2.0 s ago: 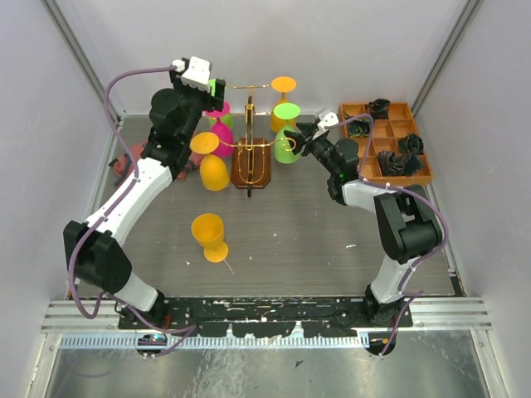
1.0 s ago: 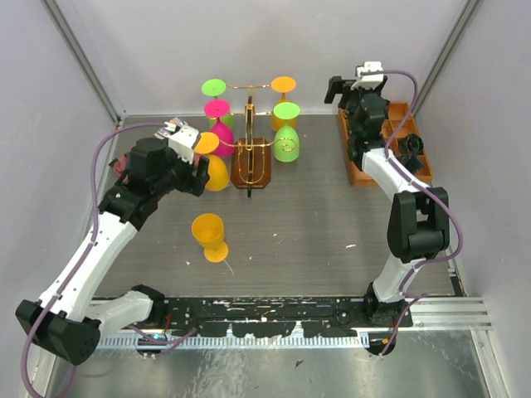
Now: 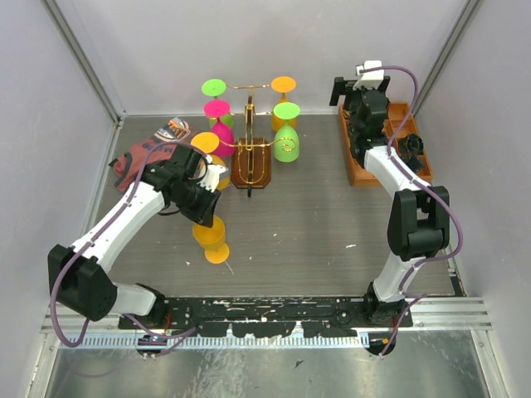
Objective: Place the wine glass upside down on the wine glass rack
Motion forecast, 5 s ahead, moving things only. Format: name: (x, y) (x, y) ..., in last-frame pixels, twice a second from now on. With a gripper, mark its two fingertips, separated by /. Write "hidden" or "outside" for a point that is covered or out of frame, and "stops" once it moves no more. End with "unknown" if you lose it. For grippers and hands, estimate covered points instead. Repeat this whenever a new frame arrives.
orange plastic wine glass: (211, 237) (231, 199) (242, 135) (251, 61) (235, 38) (249, 49) (258, 54) (267, 58) (272, 60) stops
robot's left gripper: (206, 221)/(211, 225) (217, 199)/(217, 199) (228, 125)/(228, 125) (228, 59)/(228, 59) (213, 43)/(213, 43) (226, 55)/(226, 55) (239, 60)/(239, 60) (243, 63)/(243, 63) (250, 67)/(250, 67) (255, 68)/(255, 68) (257, 70)/(257, 70)
robot's right gripper: (338, 84)/(369, 83) (340, 87)/(370, 86) (346, 68)/(377, 69) (330, 44)/(355, 45) (301, 44)/(299, 45) (282, 38)/(277, 33) (275, 42)/(273, 38) (276, 41)/(275, 37) (277, 39)/(276, 36) stops

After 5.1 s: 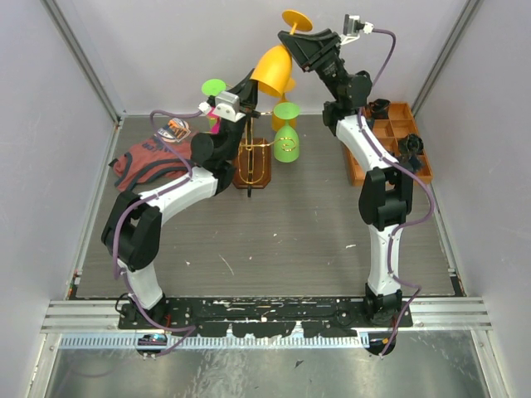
orange plastic wine glass: (276, 61) (274, 59) (276, 60) (277, 59) (278, 60) (291, 97) (294, 145) (290, 169) (285, 174) (281, 177) (278, 176)
robot's left gripper: (256, 70)/(256, 70) (254, 69)/(254, 69) (256, 70)/(256, 70) (250, 69)/(258, 71) (242, 83)/(263, 90) (198, 53)/(222, 56) (198, 54)/(220, 56) (197, 54)/(224, 57) (195, 54)/(227, 58) (192, 48)/(227, 53) (193, 46)/(228, 52)
robot's right gripper: (279, 36)/(277, 34) (284, 40)/(282, 39) (285, 39)/(284, 37) (286, 37)/(285, 37) (291, 34)/(292, 34) (297, 75)/(298, 74) (290, 132)/(291, 131) (289, 154)/(290, 153) (284, 161)/(285, 160) (279, 161)/(280, 160) (276, 161)/(277, 160)

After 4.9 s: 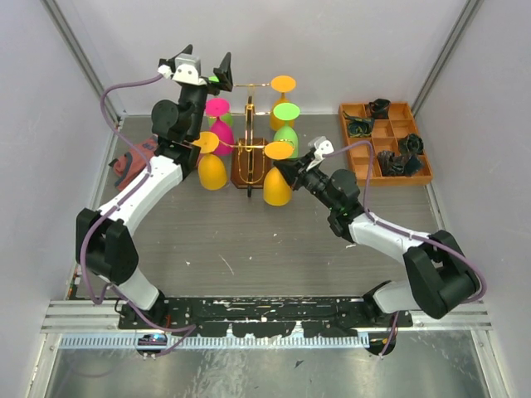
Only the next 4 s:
orange plastic wine glass: (278, 177) (276, 171) (282, 169) (288, 168) (289, 170) (285, 171) (285, 170) (287, 173) (285, 175)
robot's left gripper: (193, 46)/(228, 52) (193, 47)/(229, 53) (194, 48)/(229, 54) (190, 47)/(226, 53) (189, 47)/(224, 53) (187, 47)/(223, 51) (187, 46)/(222, 51) (184, 46)/(220, 49) (179, 58)/(214, 60)
robot's right gripper: (276, 161)/(277, 160) (275, 154)/(277, 154) (284, 148)/(285, 147) (291, 148)/(292, 148) (287, 153)/(289, 152) (285, 160)/(290, 158) (288, 167)/(313, 157) (305, 126)/(340, 114) (335, 67)/(375, 66)

